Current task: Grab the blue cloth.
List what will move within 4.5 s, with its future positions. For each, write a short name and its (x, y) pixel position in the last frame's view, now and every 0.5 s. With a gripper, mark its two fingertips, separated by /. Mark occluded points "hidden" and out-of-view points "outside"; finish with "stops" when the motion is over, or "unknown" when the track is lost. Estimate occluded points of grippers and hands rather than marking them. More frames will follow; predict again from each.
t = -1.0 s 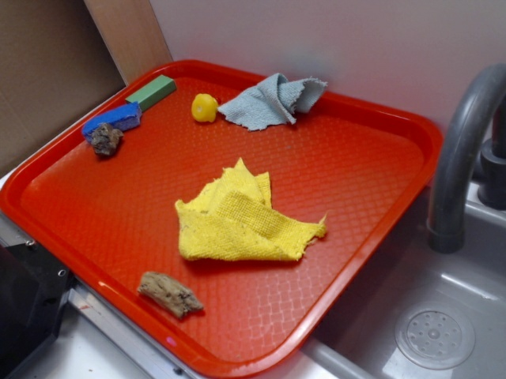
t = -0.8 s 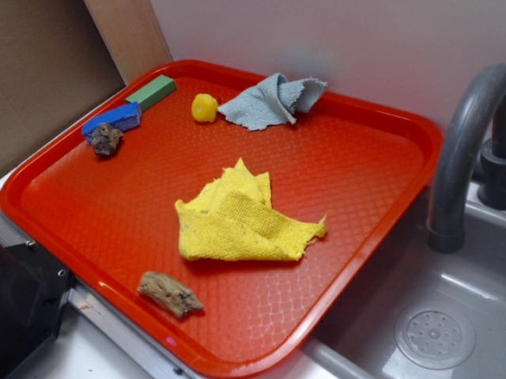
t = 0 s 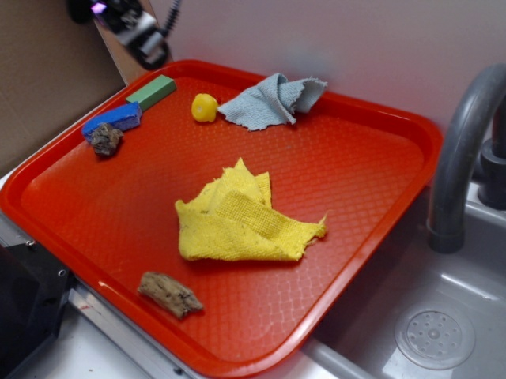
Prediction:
light blue cloth: (272, 101) (272, 101) (272, 101) (272, 101) (272, 100) (274, 99) (275, 99) (282, 99) (288, 100) (294, 100)
robot's right gripper: (121, 21)/(155, 49) (163, 54)/(181, 84) (162, 53)/(181, 83) (227, 78)/(249, 108) (265, 83)/(289, 116) (246, 68)/(271, 100) (243, 72)/(268, 98) (264, 95)/(284, 122) (277, 103)/(296, 136) (283, 106)/(300, 129)

